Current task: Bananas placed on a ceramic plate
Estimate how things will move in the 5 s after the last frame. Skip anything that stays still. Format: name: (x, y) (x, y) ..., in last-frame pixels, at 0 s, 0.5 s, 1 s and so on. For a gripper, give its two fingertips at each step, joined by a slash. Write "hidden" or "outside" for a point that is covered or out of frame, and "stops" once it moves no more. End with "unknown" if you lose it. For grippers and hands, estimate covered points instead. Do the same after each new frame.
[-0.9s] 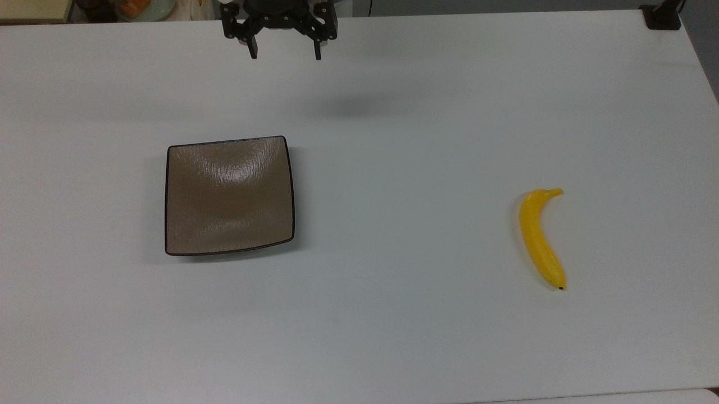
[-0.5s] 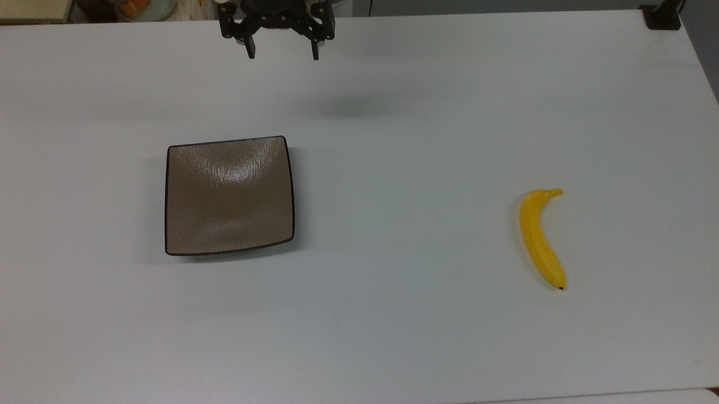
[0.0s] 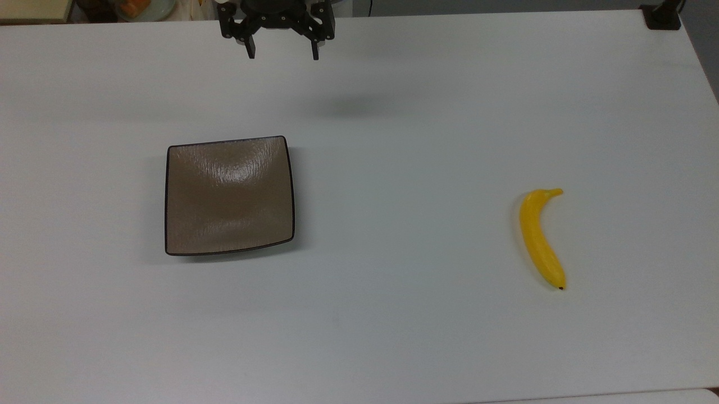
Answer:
gripper: (255, 55)/(313, 57) (255, 55)/(313, 57) (256, 56)/(314, 57) (256, 56)/(314, 57) (261, 69)/(319, 70) (313, 105)/(370, 108) (395, 152)/(452, 155) (459, 169)/(517, 169) (487, 201)/(542, 202) (511, 213)/(562, 215) (526, 224)/(548, 225)

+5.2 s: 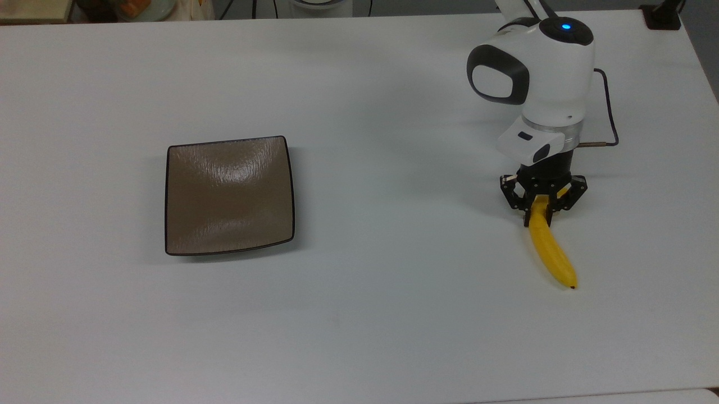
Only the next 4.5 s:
yellow banana: (546, 237) (534, 230) (502, 210) (417, 189) (335, 176) (279, 175) (247, 179) (224, 185) (223, 185) (233, 183)
gripper: (528, 225)/(546, 226) (524, 223)/(543, 224) (481, 192)/(500, 192) (397, 164)/(417, 163) (308, 151)/(328, 151) (258, 150)/(279, 150) (217, 152)/(243, 153) (205, 155)/(262, 158) (237, 152)/(293, 160) (270, 115)/(329, 123)

